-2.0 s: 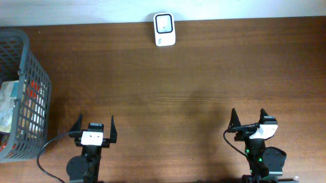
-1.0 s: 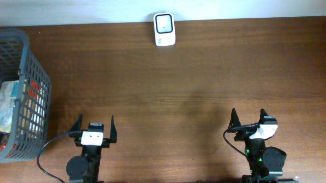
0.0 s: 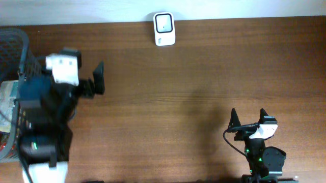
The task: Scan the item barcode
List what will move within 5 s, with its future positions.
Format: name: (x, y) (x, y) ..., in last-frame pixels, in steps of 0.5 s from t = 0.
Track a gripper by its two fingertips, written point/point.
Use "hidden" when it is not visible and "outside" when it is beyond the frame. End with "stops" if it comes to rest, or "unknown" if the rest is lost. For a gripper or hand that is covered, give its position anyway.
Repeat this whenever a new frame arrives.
pale yellow snack bag: (6, 106) hidden (6, 106) (6, 106) (53, 84) (111, 57) (173, 78) (191, 102) stops
orange spaghetti packet: (21, 115) (21, 115) (21, 115) (21, 115) (21, 115) (21, 115) (21, 115) (21, 115) (21, 115) (21, 115) (45, 109)
robot's left gripper: (66, 57)/(101, 62) outside/(30, 23) outside/(9, 92) (6, 107)/(21, 101) (3, 104)/(3, 104) (38, 17)/(38, 17) (188, 93)/(188, 93) (102, 1)/(135, 12) outside (15, 110)/(34, 104) (20, 105)/(22, 105)

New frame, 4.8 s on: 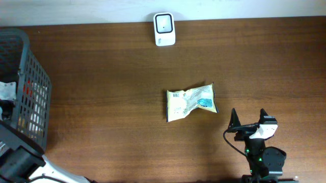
orange spaghetti packet: (19, 114) (82, 103) (145, 92) (150, 96) (154, 99) stops
white tube with gold cap: (34, 112) (32, 112) (30, 112) (30, 112) (30, 112) (30, 112) (7, 78) (68, 85) (135, 99) stops
robot's left gripper: (19, 109)/(31, 107) outside (148, 79)/(150, 79) (132, 44)/(158, 43) outside (22, 112)/(38, 110) outside (130, 82)/(131, 82) (110, 34)/(139, 36) outside outside/(2, 133)

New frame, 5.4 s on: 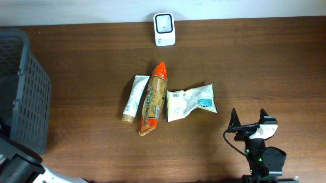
pale yellow snack bag: (191, 102) (191, 102) (191, 102) (191, 102) (191, 102) (191, 102) (191, 102) (189, 104) (209, 85) (202, 46) (181, 6)
robot's left gripper: outside outside (118, 97)/(118, 97) (92, 51)/(119, 50) (89, 47)/(117, 46) stops
robot's right gripper: (234, 109)/(260, 109) (234, 109)/(260, 109) (234, 109)/(260, 109) (234, 109)/(260, 109) (226, 111)/(251, 108) (213, 79)/(231, 77) (202, 100)/(219, 103) (195, 99)/(195, 99) (224, 77)/(224, 77) (209, 45)/(209, 45) (184, 6)/(185, 6)

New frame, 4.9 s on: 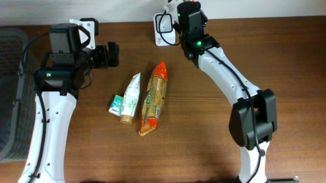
pale yellow snack bag: (183, 5) (175, 10) (196, 9) (221, 38) (247, 70) (269, 97) stops
orange spaghetti packet: (154, 99) (154, 99) (154, 99) (154, 99) (154, 99) (155, 99) (163, 101) (169, 103) (181, 98) (183, 97) (180, 91)
robot's right gripper: (188, 7)/(188, 7) (173, 11)/(173, 11) (192, 4)/(192, 4) (283, 84)/(283, 84) (249, 65)/(265, 72) (148, 88)/(157, 88) (156, 87)/(177, 86) (175, 98)/(177, 98) (179, 94)/(190, 90) (193, 81)/(206, 81) (182, 93)/(182, 93)

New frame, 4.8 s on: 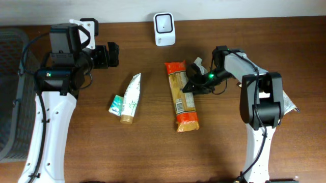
orange spaghetti packet: (182, 97) (176, 80) (192, 28) (168, 6) (164, 9) (159, 12) (179, 30) (234, 70) (269, 96) (273, 96) (273, 96)
robot's right gripper: (183, 92)/(189, 93) (180, 76)/(180, 76) (195, 23)/(196, 23) (166, 8)/(166, 8) (157, 21)/(157, 21) (151, 21)/(151, 21) (159, 16)/(159, 15) (240, 44)/(240, 44) (285, 72)/(299, 86) (128, 77)/(146, 76) (135, 97)/(136, 97)

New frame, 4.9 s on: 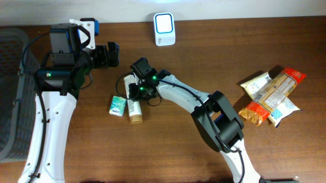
white tube with gold cap: (133, 99) (151, 99) (164, 95) (168, 84) (167, 81) (165, 80) (170, 67) (173, 39) (189, 46) (212, 68) (234, 90)
robot's right gripper: (131, 98)/(135, 97) (166, 92)/(177, 93) (149, 117)/(150, 117) (193, 72)/(193, 72) (175, 77)/(191, 80) (163, 87)/(167, 88) (169, 75)/(169, 75) (169, 45)/(169, 45) (186, 38)/(186, 38) (180, 36)/(180, 36) (234, 91)/(234, 91)

